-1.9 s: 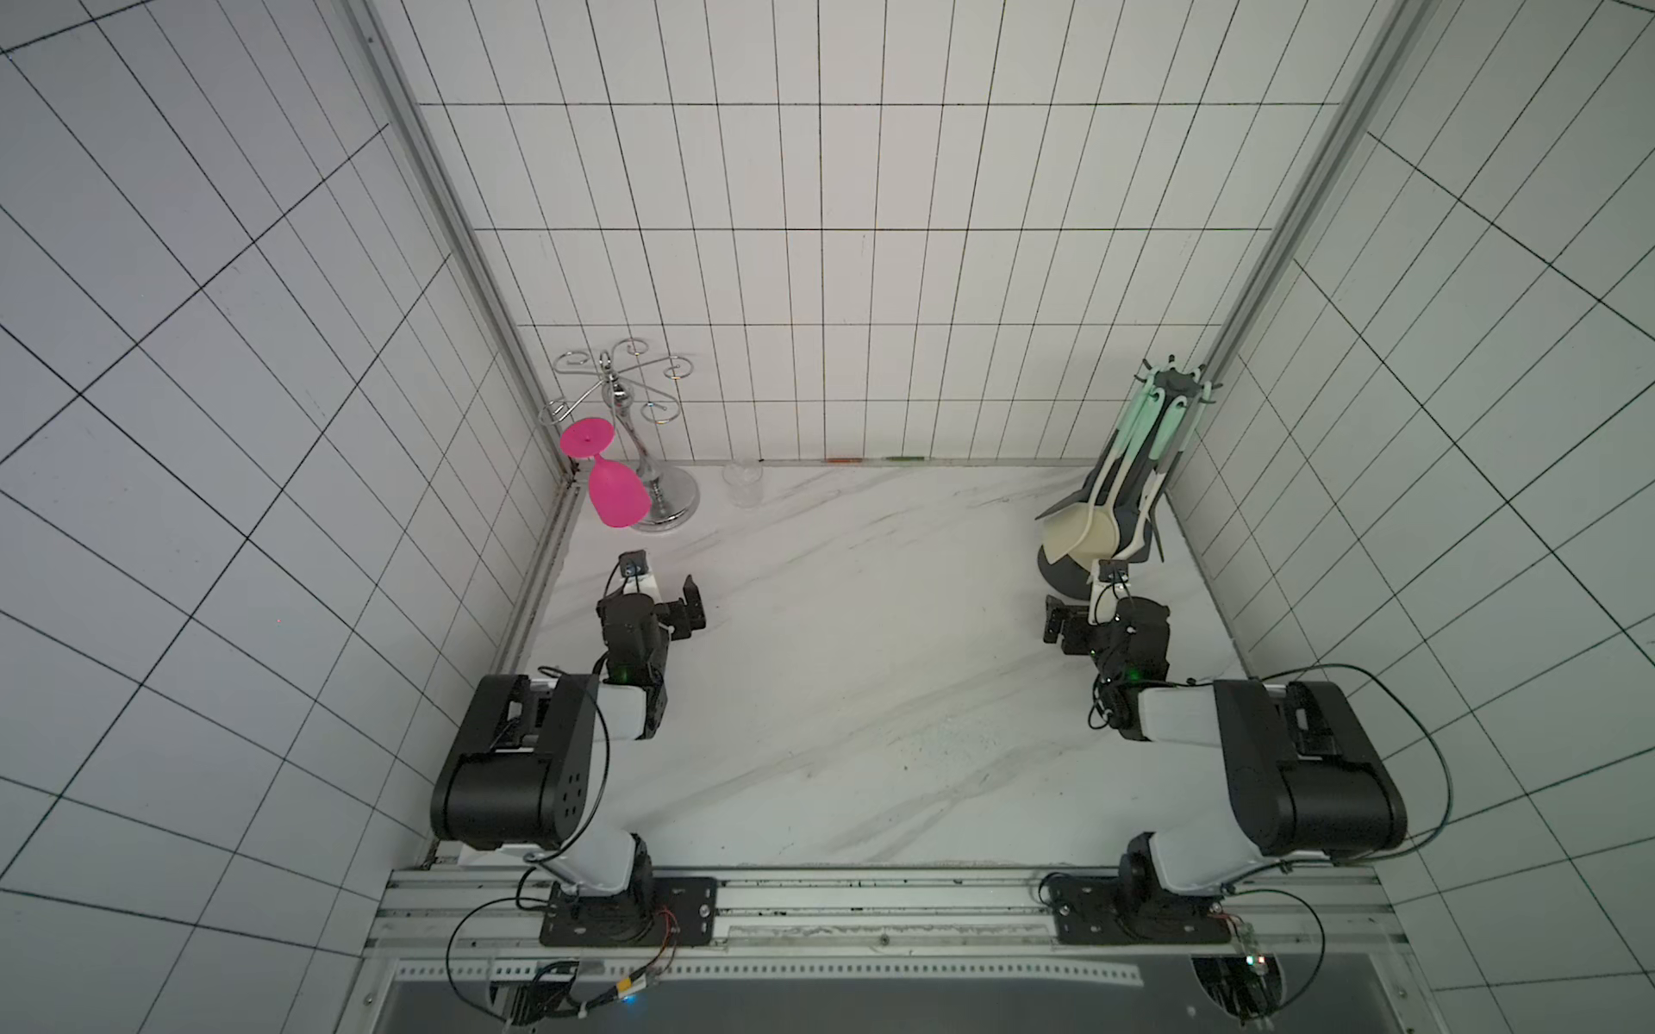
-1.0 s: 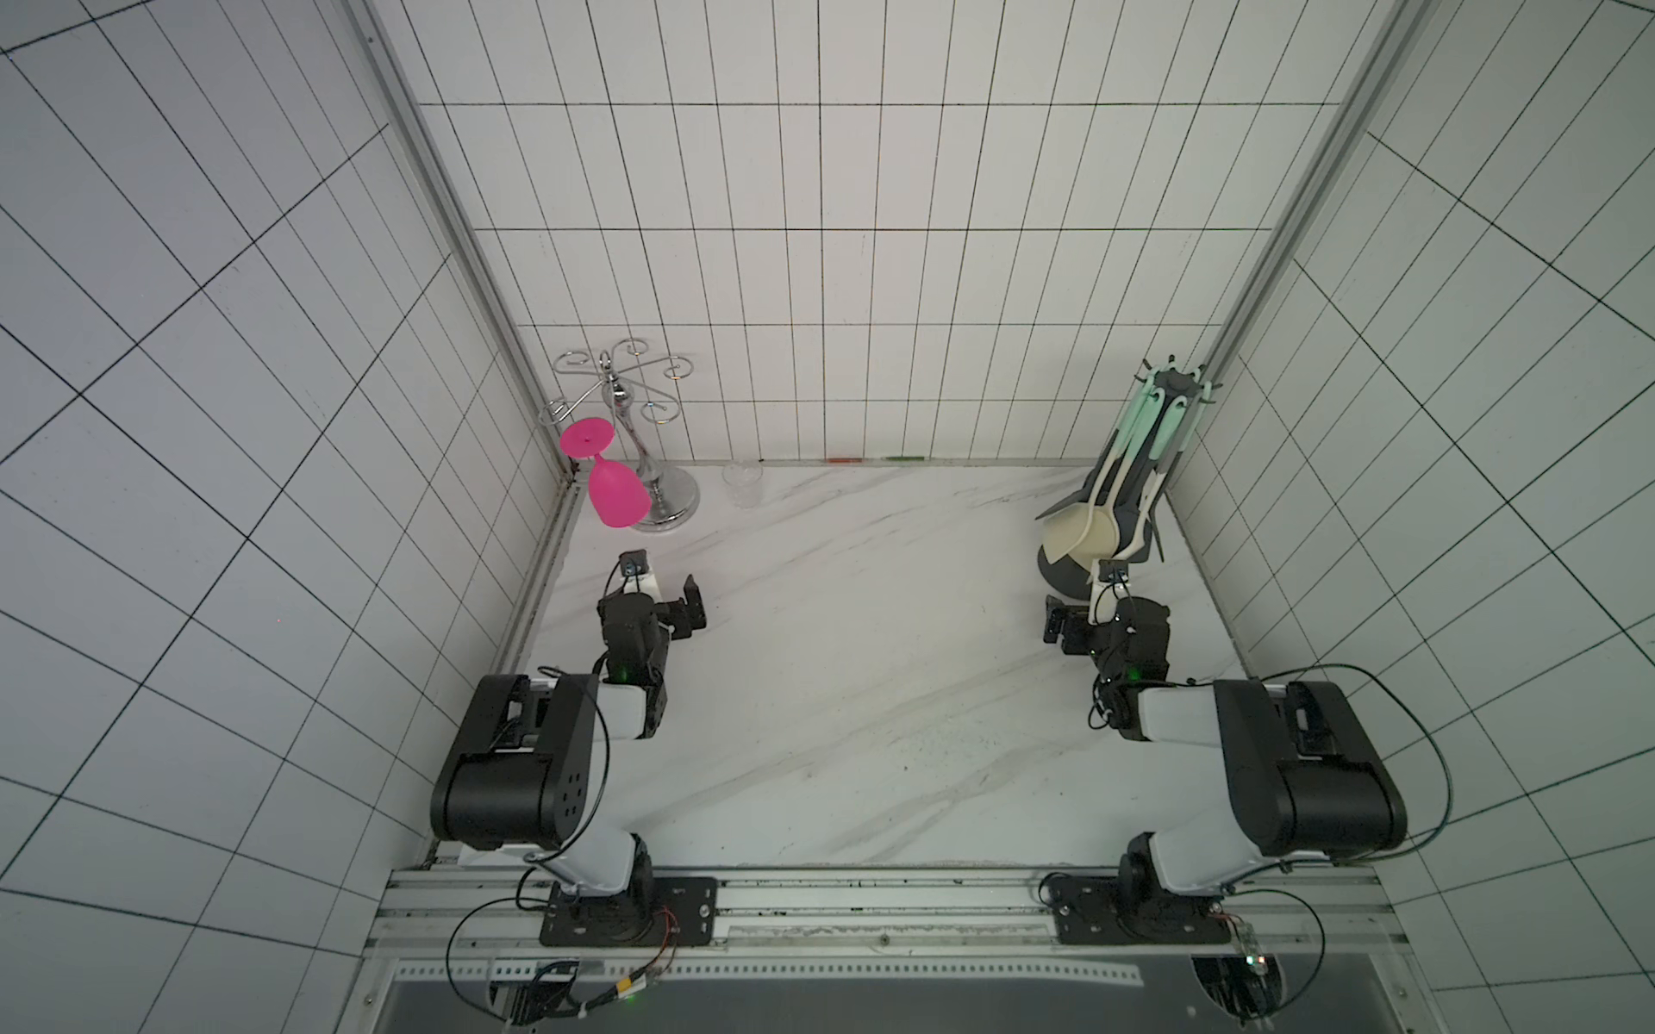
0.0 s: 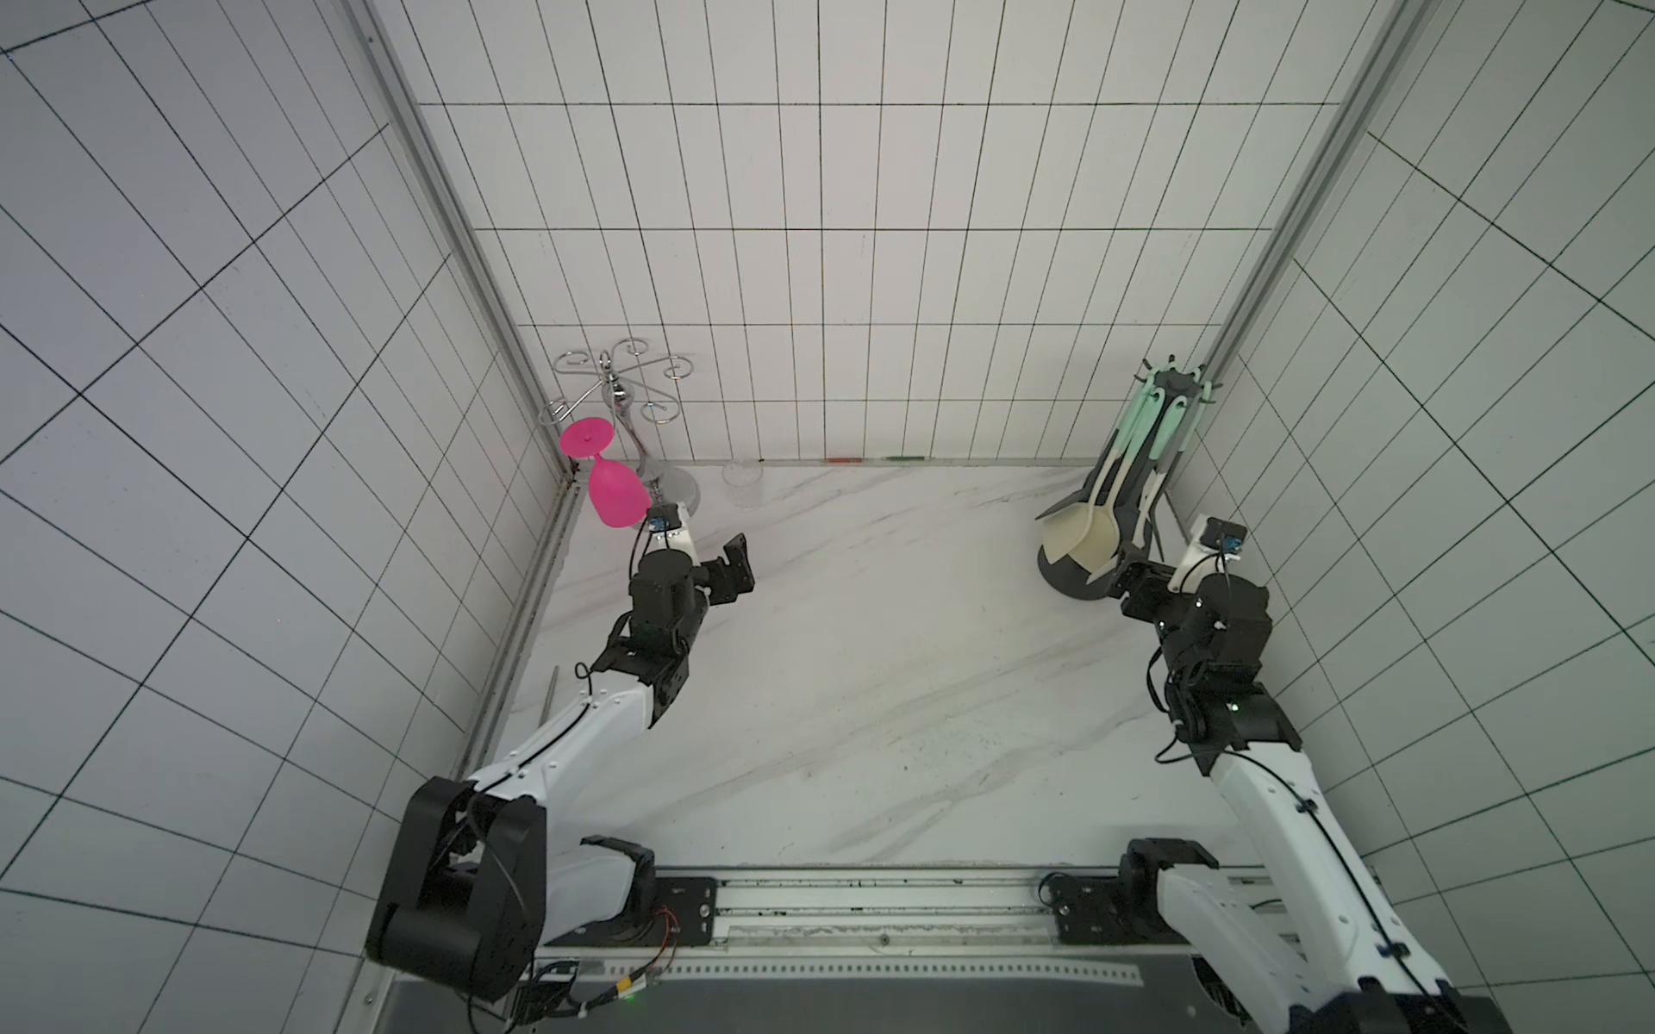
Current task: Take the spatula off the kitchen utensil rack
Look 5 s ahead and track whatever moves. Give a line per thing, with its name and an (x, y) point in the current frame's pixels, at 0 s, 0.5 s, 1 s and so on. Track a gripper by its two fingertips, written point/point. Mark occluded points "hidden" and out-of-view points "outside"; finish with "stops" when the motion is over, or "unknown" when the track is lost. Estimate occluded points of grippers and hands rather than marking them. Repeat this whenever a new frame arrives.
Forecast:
robot's left gripper: (681, 551)/(739, 540) (771, 539)/(813, 537) (802, 533)/(842, 534) (807, 538)/(846, 539) (809, 537)/(847, 539) (810, 534)/(848, 537) (932, 439)/(972, 460) (1064, 434)/(1098, 452) (1086, 401)/(1121, 412) (1071, 453)/(1105, 461) (1065, 458)/(1097, 468)
robot's right gripper: (1127, 543)/(1192, 562) (1128, 507)/(1175, 516) (1119, 501)/(1163, 505) (1134, 507)/(1161, 509) (1149, 522)/(1156, 522) (1160, 525)/(1167, 527) (1148, 523)/(1155, 524) (1132, 520)/(1139, 521) (1136, 525)/(1143, 526) (1131, 524)/(1164, 531) (1162, 449)/(1218, 462)

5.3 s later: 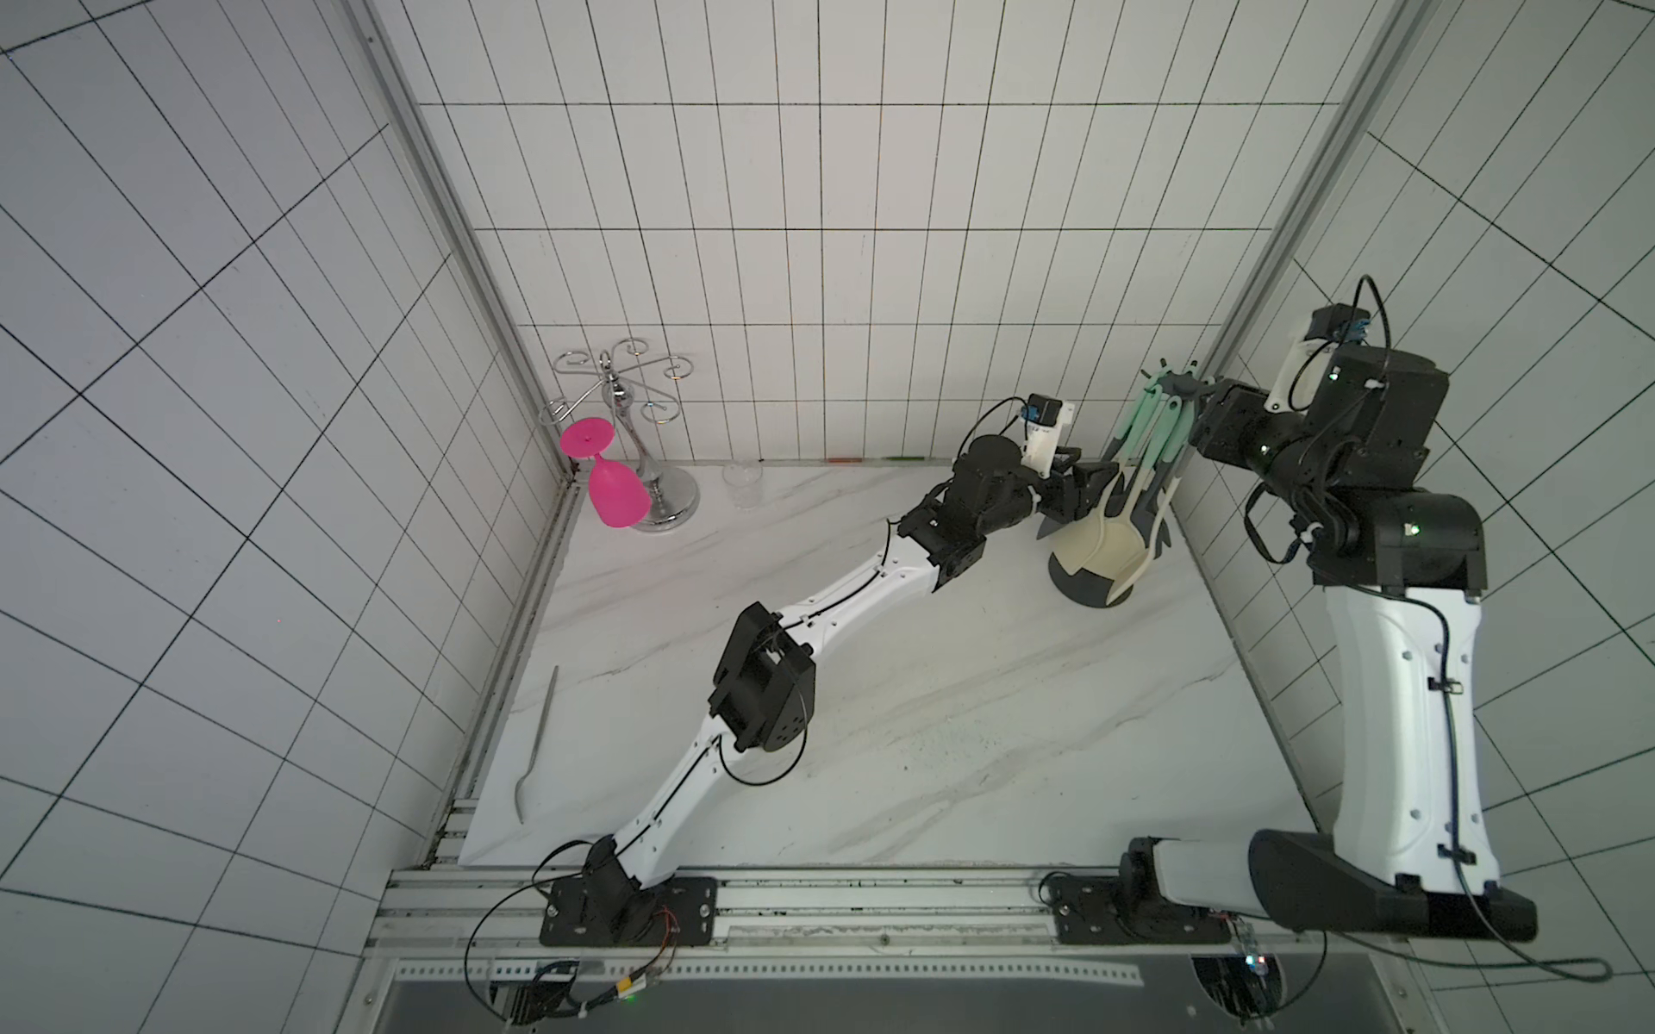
cream spatula with mint handle: (1104, 501) (1104, 501) (1108, 500) (1111, 500) (1102, 501) (1079, 501) (1061, 503) (1045, 507) (1047, 506) (1051, 508) (1050, 520)
cream spatula with grey handle: (1148, 514) (1147, 514) (1154, 516) (1160, 518) (1145, 514) (1128, 516) (1110, 521) (1094, 525) (1095, 525) stops
dark grey utensil rack: (1128, 489) (1128, 489) (1131, 490) (1134, 490) (1130, 489) (1118, 489) (1096, 491) stops
robot's left gripper: (1088, 454)/(1121, 469) (1103, 455)/(1132, 470) (1090, 470)/(1118, 484) (1088, 469)/(1119, 486) (1067, 488)/(1097, 505) (1066, 453)/(1095, 471) (1068, 444)/(1095, 460) (1037, 471)/(1070, 489) (1060, 442)/(1078, 452) (1076, 448)/(1090, 457) (1077, 490)/(1080, 492)
robot's right gripper: (1205, 393)/(1256, 408) (1182, 381)/(1209, 392) (1175, 392)/(1222, 408) (1181, 393)/(1205, 402) (1175, 394)/(1199, 402) (1176, 388)/(1197, 398) (1129, 399)/(1151, 406) (1099, 401)/(1123, 404) (1105, 410)/(1129, 414) stops

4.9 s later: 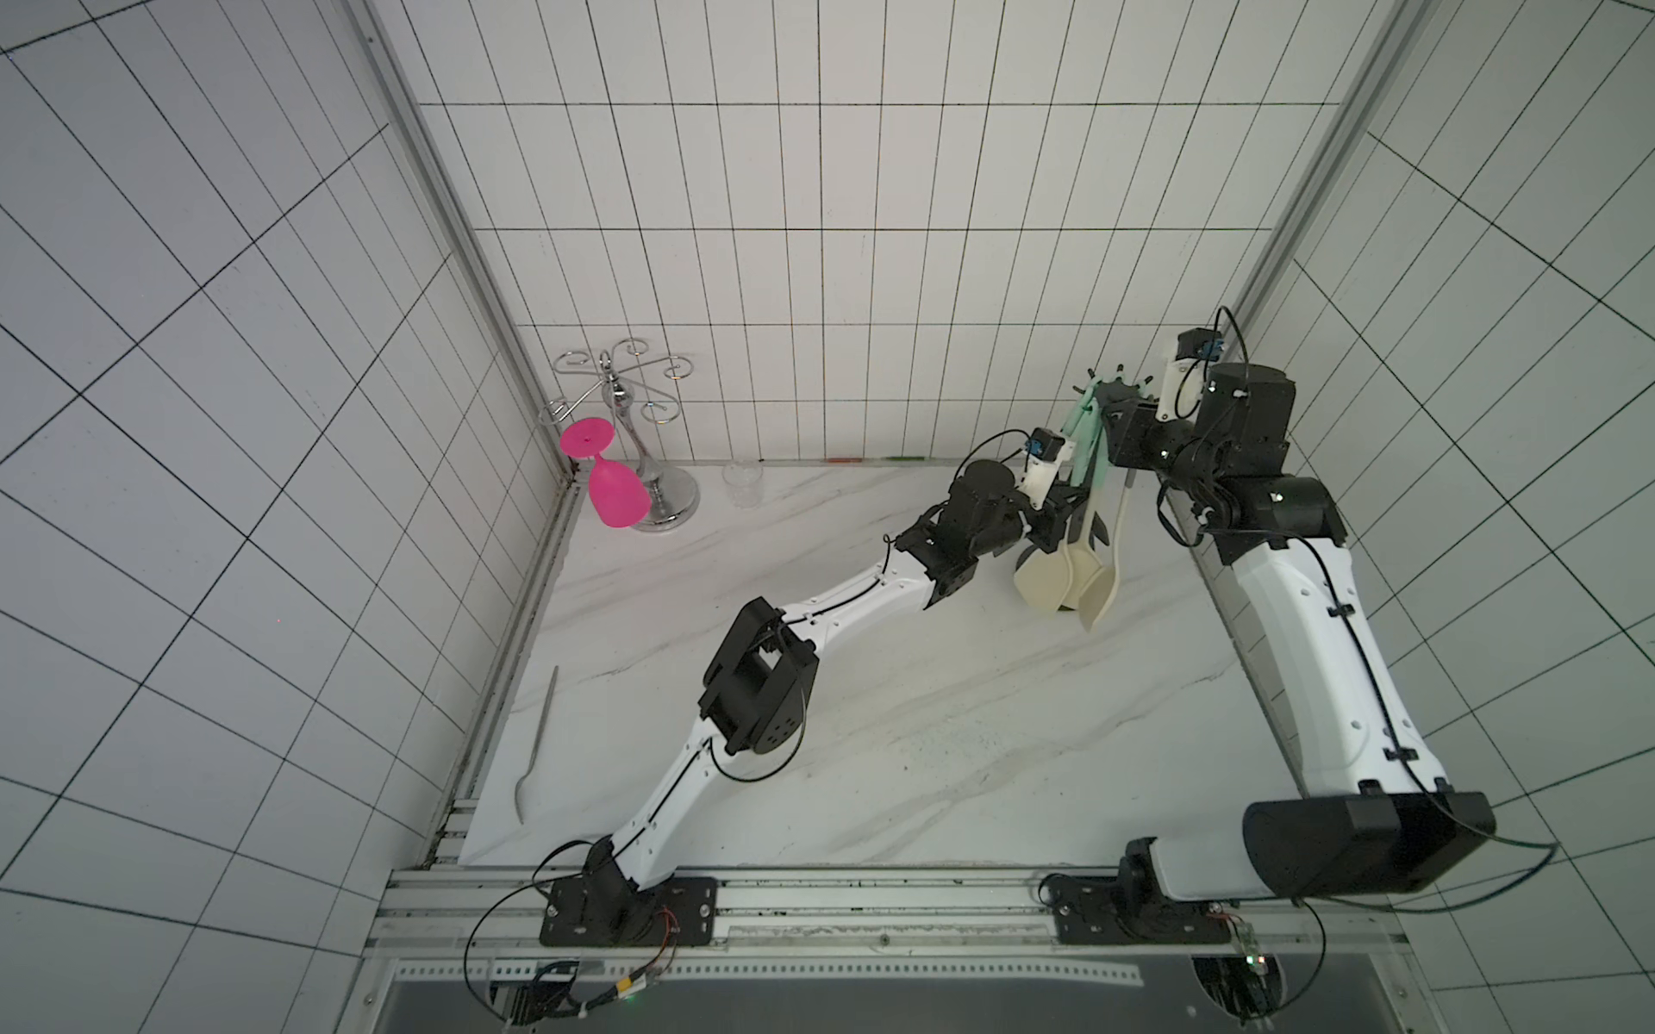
cream spatula with mint handle: (1058, 522) (1019, 512) (996, 512) (959, 509) (845, 566) (749, 635) (692, 689) (665, 689) stops
robot's left gripper: (1085, 489)/(1087, 491) (1040, 465)/(1043, 466) (1015, 467)/(1018, 468) (975, 460)/(978, 462) (899, 496)/(902, 497) (754, 601)/(758, 601) (691, 643)/(694, 643) (671, 652)/(674, 653) (659, 651)/(678, 654) (703, 559)/(728, 563) (877, 510)/(901, 519)
robot's right gripper: (1104, 413)/(1128, 417) (1100, 415)/(1124, 419) (1071, 459)/(1127, 470) (1073, 463)/(1130, 474) (1050, 530)/(1102, 536) (915, 638)/(958, 626) (880, 654)/(922, 638) (886, 655)/(929, 636) (897, 665)/(941, 645) (912, 602)/(962, 583) (1039, 446)/(1103, 449)

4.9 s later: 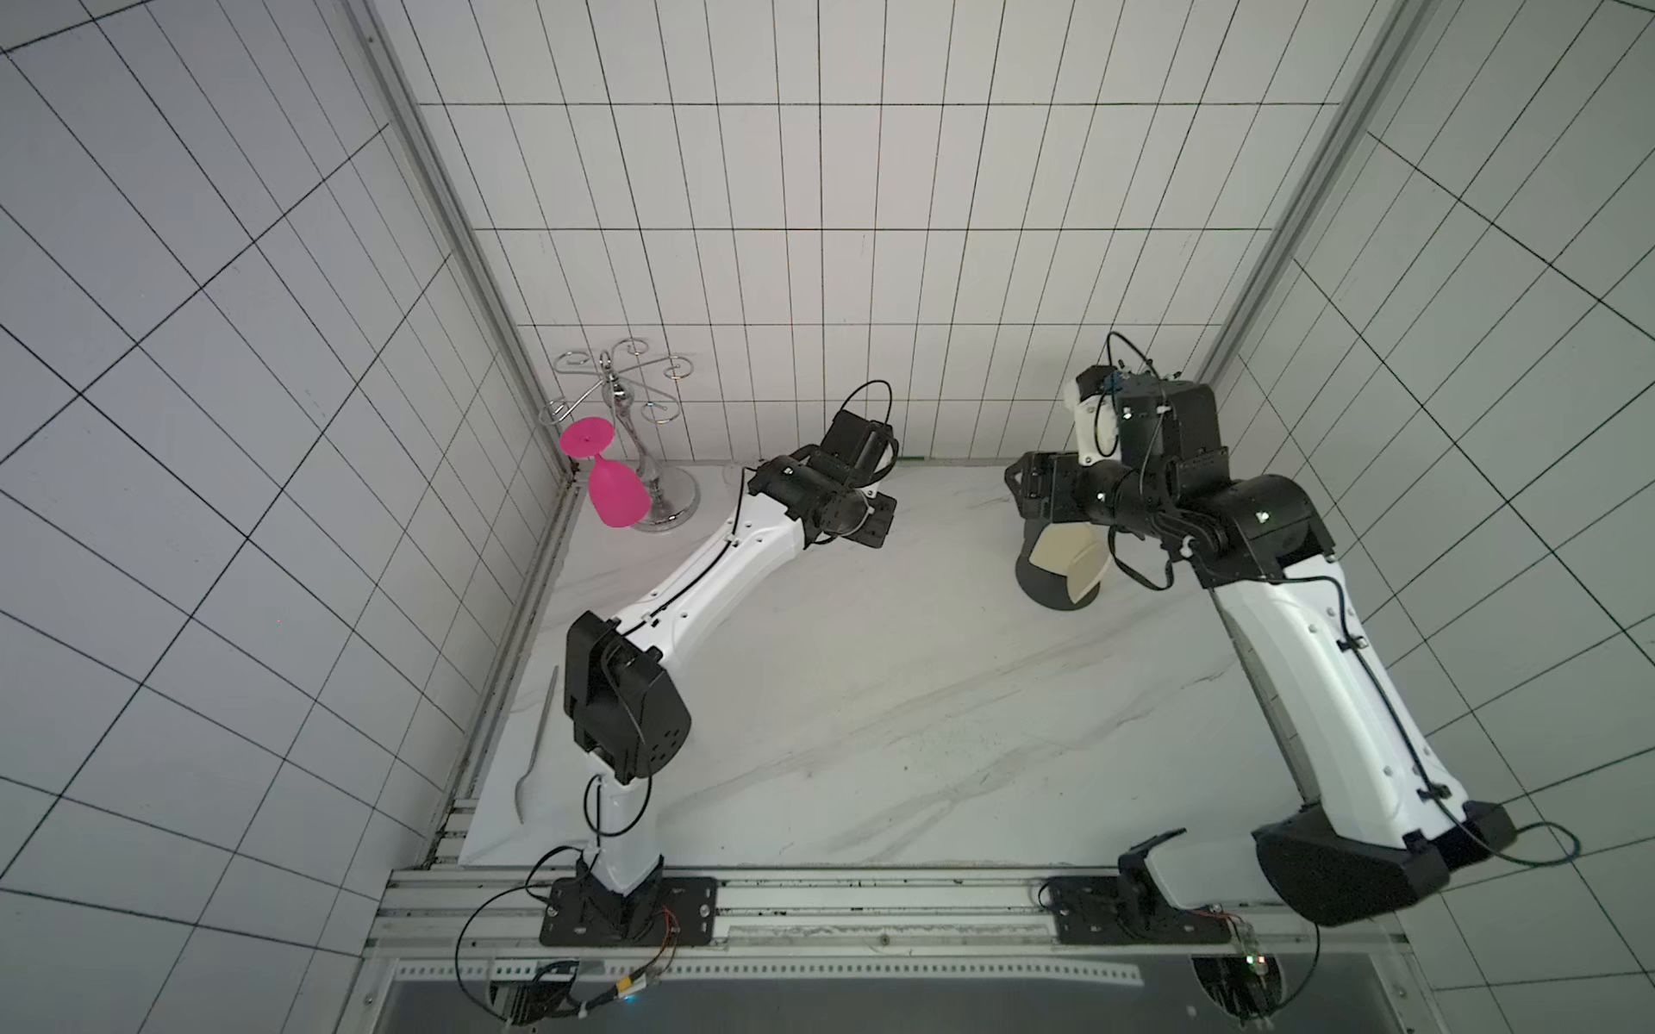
cream spatula with grey handle: (1107, 520) (1107, 520) (1107, 520) (1107, 520) (1107, 520) (1107, 520) (1110, 521) (1113, 527) (1119, 535) (1128, 543) (1143, 551)
robot's left gripper: (857, 513)/(881, 522) (951, 464)/(973, 473) (1050, 469)/(1070, 482) (1073, 475)/(1088, 485) (1096, 453)/(1119, 465) (1078, 465)/(1100, 476) (1069, 482)/(1089, 492) (1055, 493)/(1076, 503) (1100, 449)/(1131, 468) (1085, 475)/(1108, 485) (1092, 481)/(1106, 487)
robot's right gripper: (1009, 474)/(1072, 472) (1111, 396)/(1171, 414) (1131, 377)/(1184, 396) (1127, 376)/(1169, 390) (1158, 465)/(1199, 479) (1124, 467)/(1159, 480) (1118, 478)/(1130, 481) (1118, 489)/(1125, 490) (1115, 497)/(1122, 498) (1126, 508)/(1133, 509) (1140, 507)/(1148, 509)

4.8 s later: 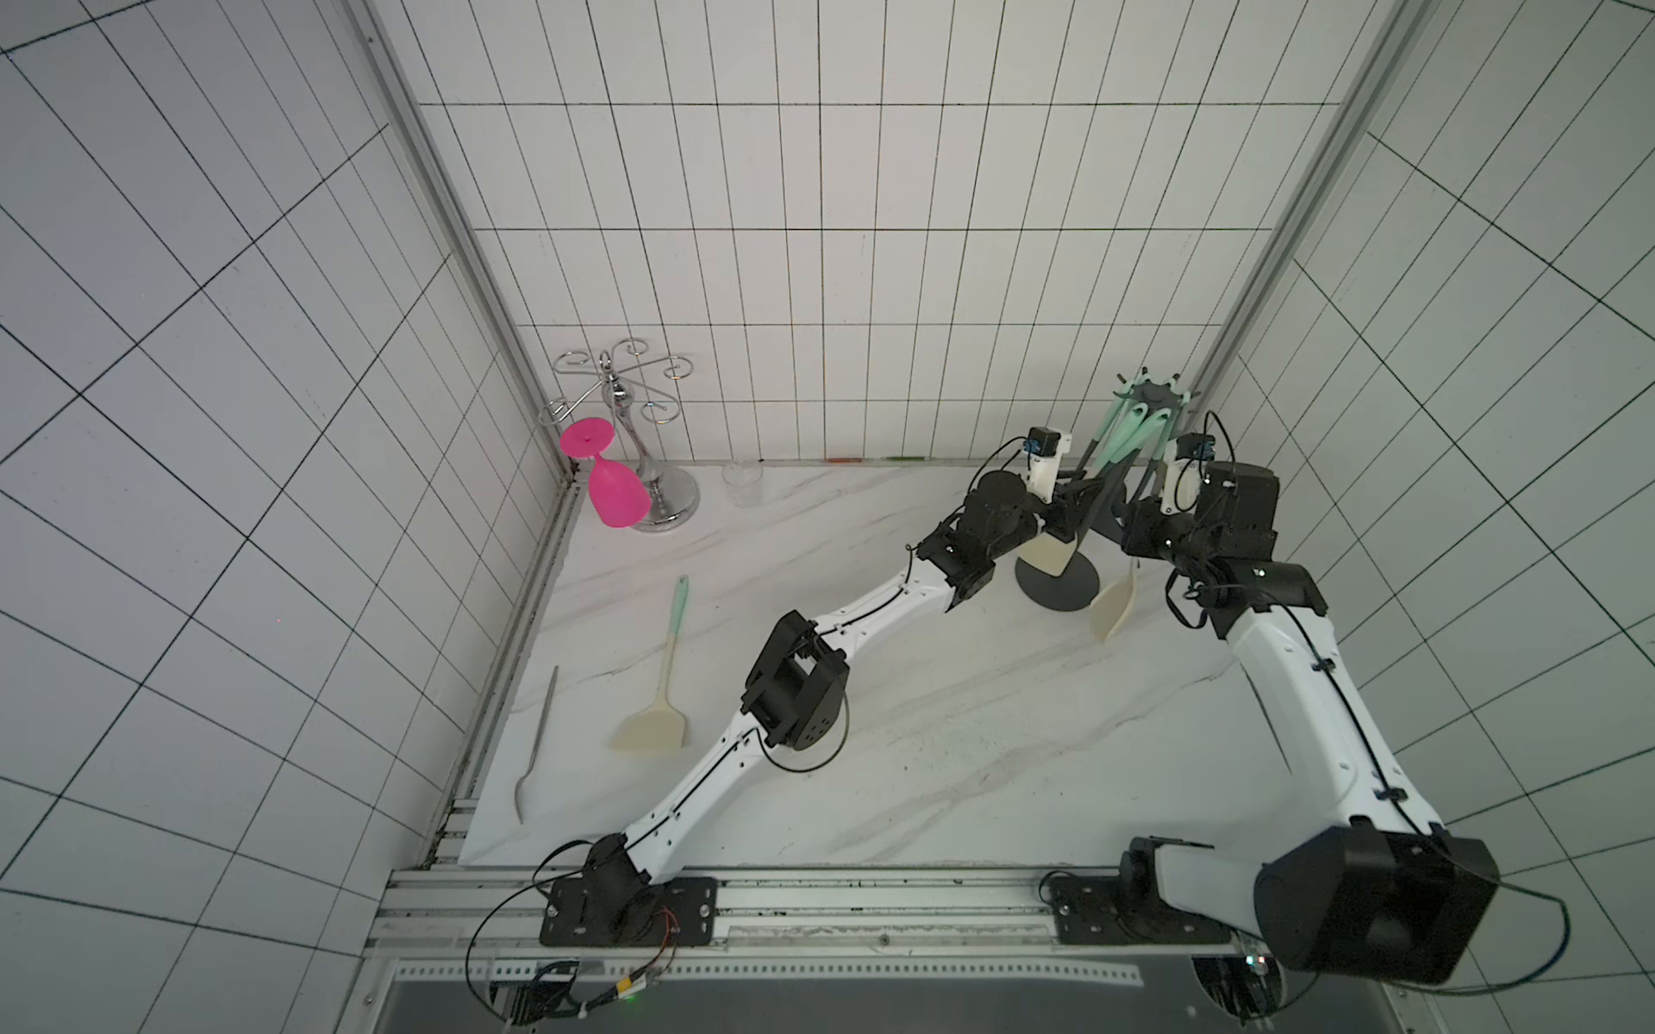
cream spatula with grey handle: (1133, 548) (1159, 557) (1184, 565) (1201, 567) (1211, 563) (1222, 560) (1149, 584) (1021, 626) (910, 657) (870, 649) (840, 640)
robot's left gripper: (1090, 475)/(1105, 482) (1095, 485)/(1107, 491) (1118, 501)/(1123, 504) (1123, 507)/(1127, 509) (1104, 509)/(1121, 518) (1098, 506)/(1119, 518) (1033, 500)/(1057, 514) (873, 551)/(900, 558) (825, 561)/(855, 559) (850, 572)/(855, 570) (801, 543)/(808, 543)
robot's right gripper: (1136, 507)/(1143, 508) (1151, 511)/(1159, 512) (1167, 507)/(1175, 506) (1181, 499)/(1190, 499) (1205, 496)/(1214, 497) (1209, 491)/(1218, 492) (1179, 505)/(1187, 506) (998, 548)/(1002, 546) (857, 631)/(861, 627) (842, 635)/(849, 628) (853, 656)/(880, 632)

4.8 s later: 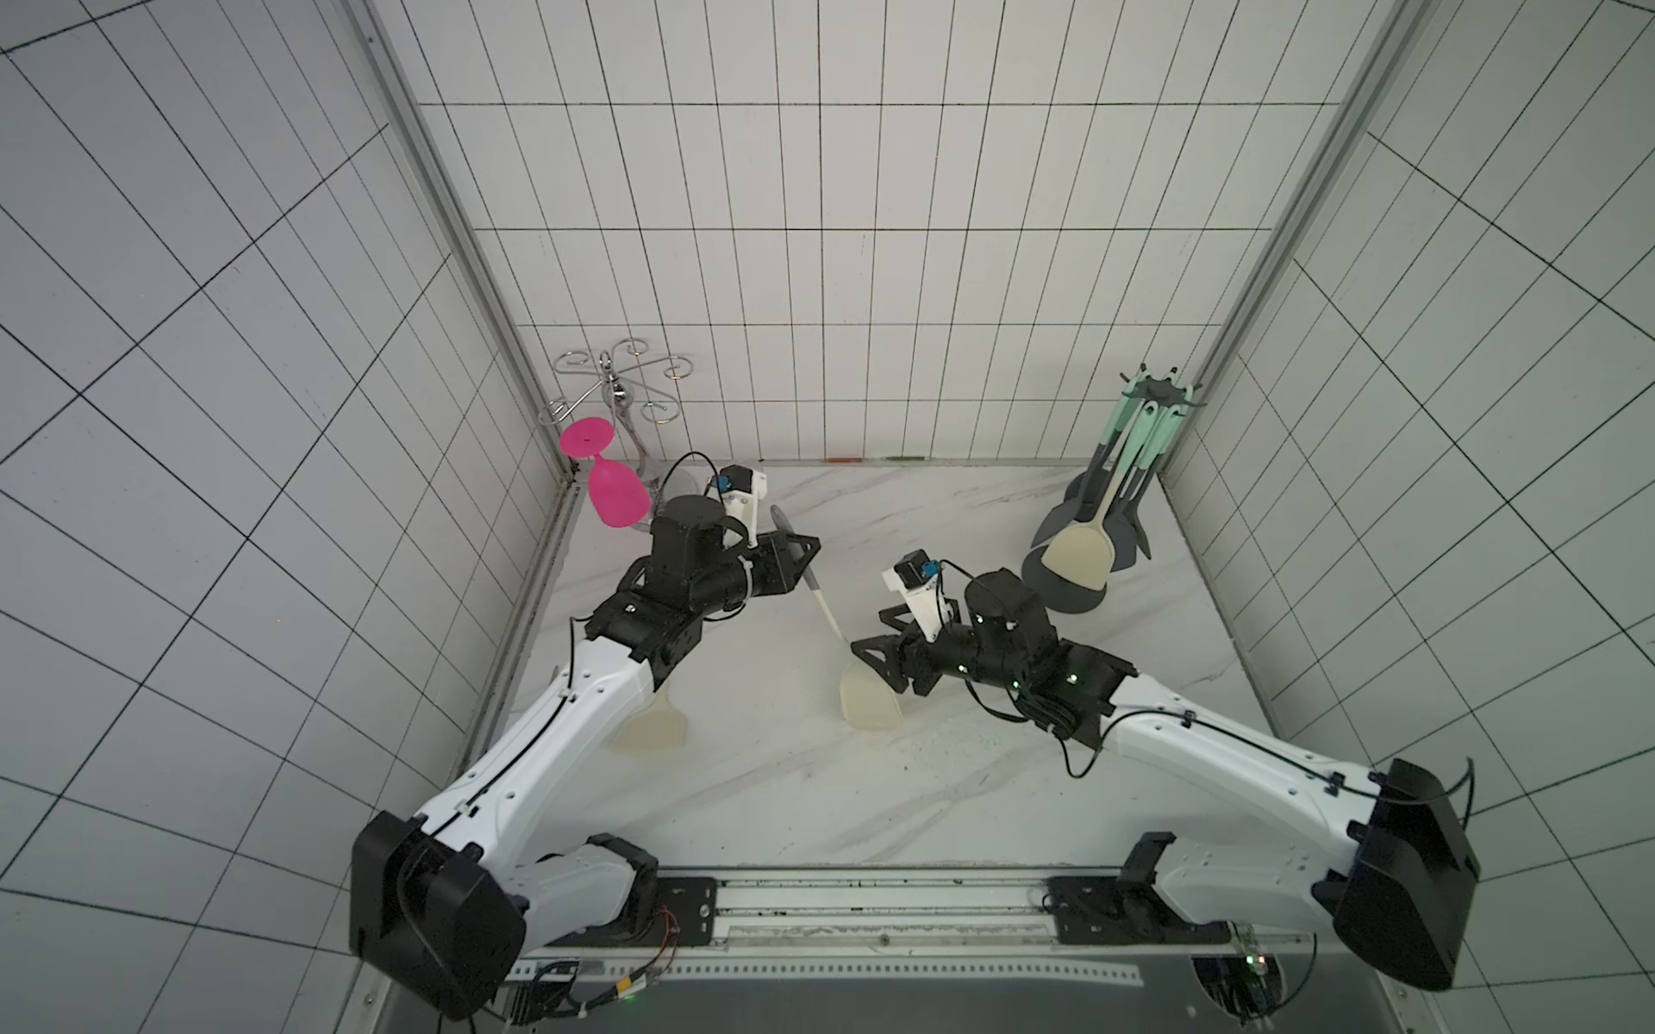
cream spatula with grey handle: (846, 644) (833, 633) (820, 623) (819, 610) (793, 607) (763, 657) (736, 700) (719, 703) stops
robot's left gripper: (809, 546)/(817, 545) (803, 550)/(810, 550) (777, 545)/(809, 544) (821, 586)/(831, 585) (806, 595)/(808, 595) (779, 639)/(781, 639) (740, 689)/(742, 689) (727, 689)/(729, 689) (710, 679)/(725, 677) (705, 661)/(725, 658) (794, 631)/(816, 635)
robot's right gripper: (853, 645)/(881, 617) (835, 689)/(858, 674) (830, 678)/(832, 677) (818, 661)/(820, 661) (827, 663)/(847, 660) (874, 657)/(903, 644) (897, 675)/(927, 659) (902, 676)/(933, 660) (899, 683)/(931, 667) (918, 678)/(951, 661) (985, 623)/(1031, 617)

